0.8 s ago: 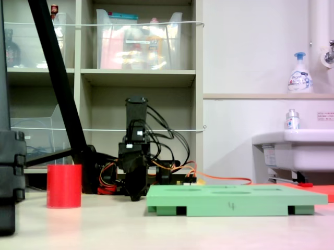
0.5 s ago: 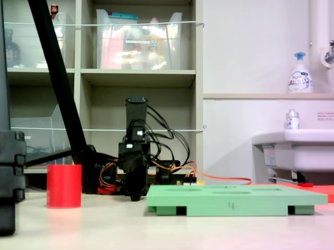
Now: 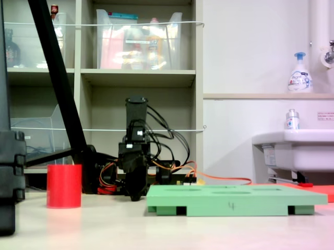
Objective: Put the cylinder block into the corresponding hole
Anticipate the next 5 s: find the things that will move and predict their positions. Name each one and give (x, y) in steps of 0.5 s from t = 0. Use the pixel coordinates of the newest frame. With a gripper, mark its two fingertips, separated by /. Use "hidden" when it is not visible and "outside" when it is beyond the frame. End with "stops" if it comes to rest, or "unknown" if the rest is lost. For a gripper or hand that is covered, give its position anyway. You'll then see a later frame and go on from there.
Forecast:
red cylinder block: (64, 186) (64, 186) (64, 186) (64, 186) (64, 186) (64, 186) (63, 186) (66, 168) (115, 136) (188, 146) (225, 172)
black robot gripper: (135, 199)/(136, 201) (112, 154)/(134, 172) (99, 142)/(129, 157) (88, 144)/(132, 154) (72, 156)/(113, 165) (56, 173)/(83, 179) (51, 178)/(76, 181) (48, 163)/(77, 164) (93, 133)/(132, 133) (168, 143)/(210, 144) (207, 169)/(247, 169)

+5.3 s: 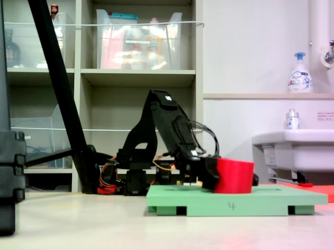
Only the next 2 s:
black robot gripper: (216, 180)/(256, 180) (184, 171)/(231, 165) (136, 130)/(167, 149) (128, 171)/(136, 184) (136, 199)/(136, 201)

